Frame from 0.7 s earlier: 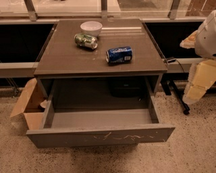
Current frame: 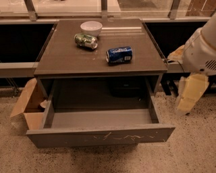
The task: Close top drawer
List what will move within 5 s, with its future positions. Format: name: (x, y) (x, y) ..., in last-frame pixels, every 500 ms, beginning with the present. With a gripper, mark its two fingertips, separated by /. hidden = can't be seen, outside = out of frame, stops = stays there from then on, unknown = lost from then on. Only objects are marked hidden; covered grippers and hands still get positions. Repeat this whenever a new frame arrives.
gray top drawer: (101, 110) (101, 110) (101, 110) (101, 110) (101, 110) (101, 110) (101, 109) (101, 104) (100, 97) (100, 91) (100, 89)
robot gripper with yellow fingers: (168, 58)/(179, 113) (154, 89)/(161, 126) (140, 120)/(143, 140) (140, 129)/(143, 142) (140, 138)/(143, 144) (139, 143)/(141, 148) (137, 141)/(140, 146) (136, 132)/(141, 151) (137, 122)/(143, 153) (138, 114)/(144, 150) (139, 108)/(144, 139)

